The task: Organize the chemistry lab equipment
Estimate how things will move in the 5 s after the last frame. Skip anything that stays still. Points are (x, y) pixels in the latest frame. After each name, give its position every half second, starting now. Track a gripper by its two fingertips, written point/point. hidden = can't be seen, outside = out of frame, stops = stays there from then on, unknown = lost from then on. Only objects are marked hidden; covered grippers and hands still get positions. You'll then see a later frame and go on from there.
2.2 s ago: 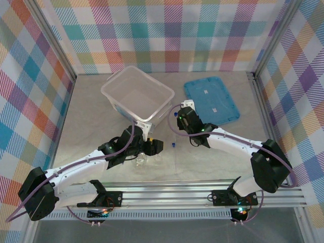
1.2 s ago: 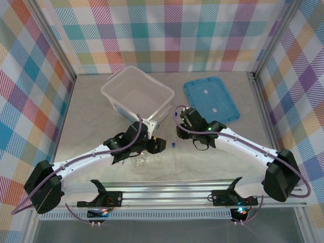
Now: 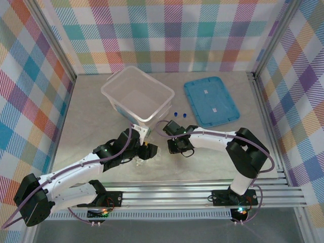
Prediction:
clear test tube with blue cap: (175, 158) (175, 158) (175, 158) (177, 155) (183, 148) (185, 141) (184, 137) (181, 135) (180, 135) (179, 135) (177, 136)
robot's left gripper: (147, 143)/(156, 147) (147, 144)/(156, 148) (146, 145)/(155, 148) (146, 145)/(155, 148) (156, 144)/(164, 146) (171, 142)/(178, 144) (179, 143)/(185, 144) (182, 143)/(187, 144) (183, 143)/(185, 143) (181, 143)/(183, 144) (177, 145)/(179, 145)
robot's right gripper: (172, 149)/(177, 148) (170, 150)/(175, 149) (170, 149)/(174, 148) (170, 147)/(173, 146) (177, 135)/(180, 135) (182, 126)/(185, 126) (181, 122)/(184, 122) (180, 120)/(183, 121) (180, 120)/(183, 120) (179, 120)/(183, 121) (184, 119)/(190, 120)

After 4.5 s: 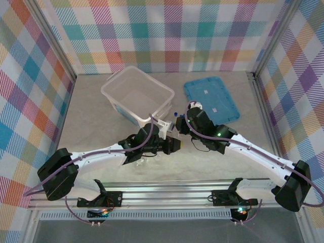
clear test tube with blue cap: (179, 135) (177, 136) (175, 137) (174, 138) (174, 138) (174, 138) (174, 138) hidden hidden hidden (191, 126)
robot's left gripper: (181, 143)/(183, 144) (177, 145)/(178, 146) (173, 146)/(175, 147) (172, 147)/(173, 148) (172, 147)/(174, 148) (172, 147)/(174, 148) (173, 147)/(174, 148) (168, 142)/(175, 148) (161, 138)/(171, 144) (153, 135)/(166, 142) (145, 136)/(160, 141)
robot's right gripper: (179, 120)/(183, 121) (184, 118)/(191, 119) (183, 121)/(189, 123) (178, 122)/(183, 124) (175, 124)/(179, 126) (174, 127)/(178, 128) (175, 129)/(177, 129) (178, 128)/(180, 129) (190, 121)/(192, 121) (196, 115)/(198, 115) (194, 114)/(196, 113)

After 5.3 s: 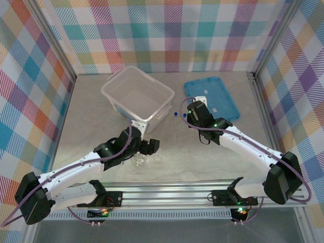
robot's left gripper: (143, 136)/(157, 141) (139, 137)/(154, 141) (138, 137)/(153, 141) (138, 137)/(153, 141) (138, 137)/(153, 141) (139, 138)/(153, 142) (137, 140)/(151, 143) (129, 145)/(142, 148) (130, 151)/(142, 153) (132, 154)/(142, 156) (135, 155)/(141, 156)
robot's right gripper: (193, 115)/(196, 114) (191, 115)/(194, 115) (191, 115)/(193, 115) (191, 116)/(194, 116) (191, 117)/(195, 117) (194, 114)/(200, 114) (192, 118)/(199, 117) (183, 135)/(188, 133) (179, 139)/(184, 137) stops

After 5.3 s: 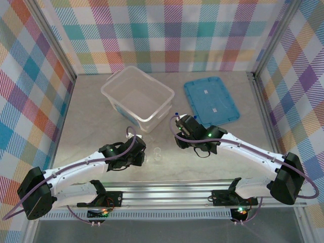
clear glass flask: (140, 159) (141, 159) (136, 157) (134, 144) (138, 123) (140, 105) (143, 107) (145, 109) (145, 111) hidden hidden
robot's left gripper: (136, 155)/(141, 156) (137, 154)/(141, 155) (132, 154)/(135, 155) (129, 141)/(133, 142) (134, 112)/(138, 113) (136, 100)/(139, 101) (140, 101)/(143, 102) (142, 106)/(145, 107) (143, 109)/(146, 110) (145, 112)/(148, 113) (145, 114)/(148, 115)
robot's right gripper: (178, 138)/(183, 136) (178, 138)/(183, 136) (178, 138)/(183, 136) (175, 134)/(180, 132) (170, 133)/(175, 131) stops

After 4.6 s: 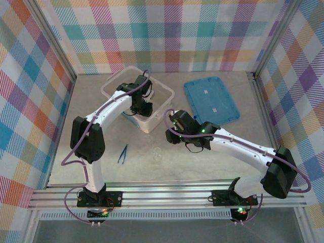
robot's left gripper: (145, 113)/(148, 114) (145, 114)/(148, 115) (145, 115)/(148, 116) (145, 116)/(148, 117) (145, 116)/(148, 117) (142, 115)/(150, 118) (140, 101)/(151, 105) (146, 120)/(156, 126) (148, 140)/(158, 146) (152, 146)/(161, 152) (154, 149)/(162, 153)
robot's right gripper: (168, 135)/(174, 133) (168, 134)/(173, 133) (168, 134)/(173, 133) (168, 134)/(173, 133) (168, 134)/(173, 133) (168, 134)/(173, 133) (167, 134)/(174, 132) (171, 132)/(178, 130) (180, 132)/(187, 130) (179, 137)/(189, 133) (177, 139)/(187, 134)

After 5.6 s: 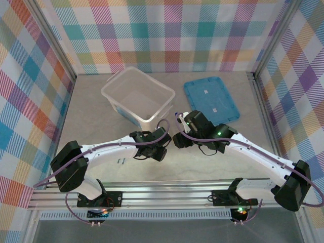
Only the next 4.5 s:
robot's left gripper: (155, 150)/(162, 154) (156, 150)/(161, 153) (156, 147)/(161, 149) (156, 128)/(161, 131) (147, 100)/(152, 102) (145, 97)/(150, 99) (147, 98)/(152, 99) (149, 100)/(154, 101) (149, 103)/(154, 104) (150, 105)/(155, 106)

